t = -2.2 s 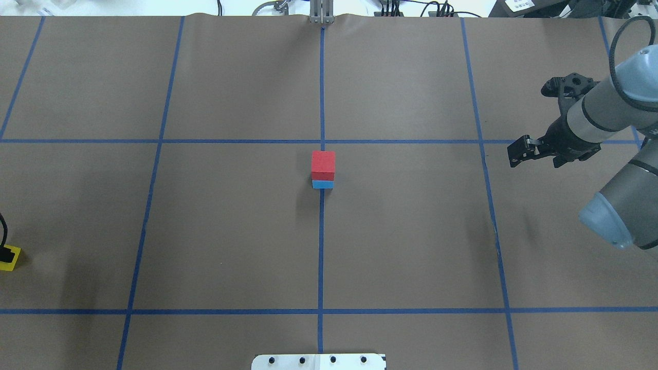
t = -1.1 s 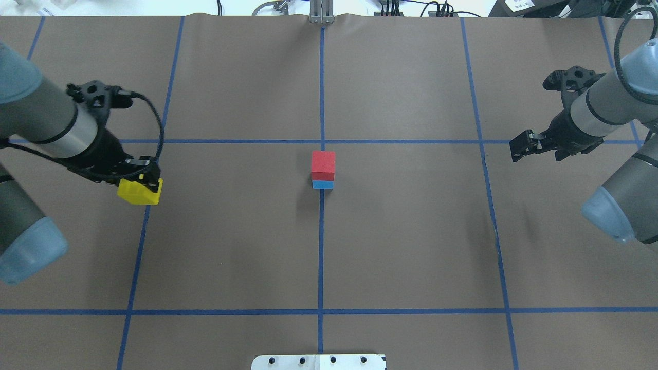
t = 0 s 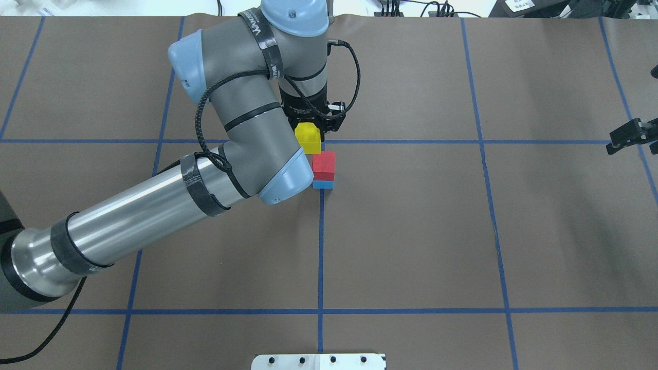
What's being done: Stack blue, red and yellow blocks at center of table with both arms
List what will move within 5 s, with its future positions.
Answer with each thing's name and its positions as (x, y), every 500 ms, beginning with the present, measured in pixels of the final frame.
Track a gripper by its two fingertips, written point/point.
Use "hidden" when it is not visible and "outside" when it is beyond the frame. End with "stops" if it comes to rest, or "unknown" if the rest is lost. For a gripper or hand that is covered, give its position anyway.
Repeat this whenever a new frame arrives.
yellow block: (307, 138) (323, 142) (326, 151) (324, 153) stops
robot's left gripper: (297, 138)/(321, 138) (315, 143)/(338, 144) (316, 150)/(339, 151) (312, 152)/(336, 153) stops

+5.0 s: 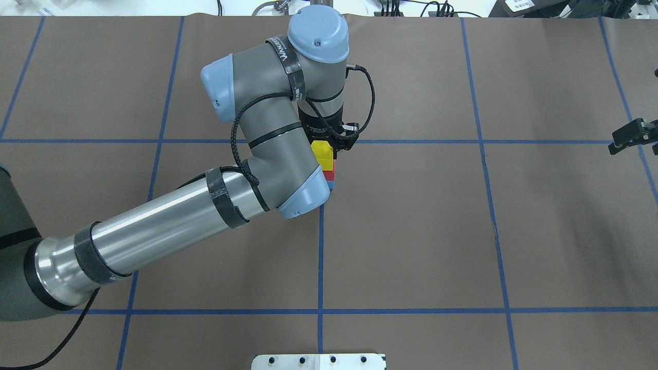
robot's left gripper: (310, 155)/(334, 156) (310, 155)/(333, 156) (311, 155)/(334, 156) (312, 156)/(336, 157) (313, 157)/(336, 158) (313, 158)/(337, 159) (306, 155)/(347, 156) (293, 151)/(336, 152) (190, 139)/(235, 147) (13, 122)/(57, 136) outside

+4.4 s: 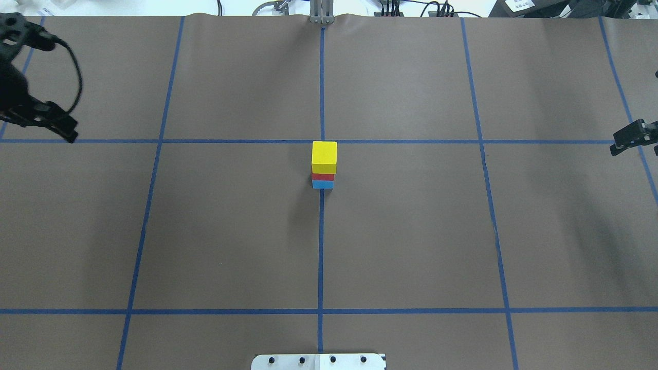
robot's left gripper: (32, 123)/(76, 138) outside outside outside outside outside outside outside outside outside outside
robot's right gripper: (613, 152)/(654, 152) (620, 147)/outside (637, 134)/outside outside outside outside outside outside outside outside outside

